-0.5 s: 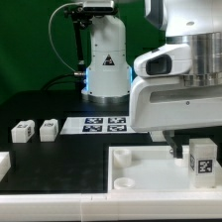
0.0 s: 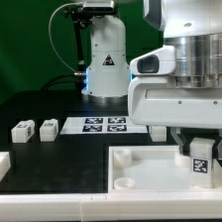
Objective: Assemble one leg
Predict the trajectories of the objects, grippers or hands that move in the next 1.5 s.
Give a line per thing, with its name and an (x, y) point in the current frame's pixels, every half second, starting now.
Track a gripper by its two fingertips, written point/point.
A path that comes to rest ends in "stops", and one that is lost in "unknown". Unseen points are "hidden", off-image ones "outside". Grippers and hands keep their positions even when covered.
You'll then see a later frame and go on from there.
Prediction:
white square tabletop: (166, 169) (166, 168) (164, 163) (163, 169)
gripper: (191, 155)/(212, 157) (196, 151)/(203, 160) (200, 149)/(199, 158) (206, 142)/(204, 162)

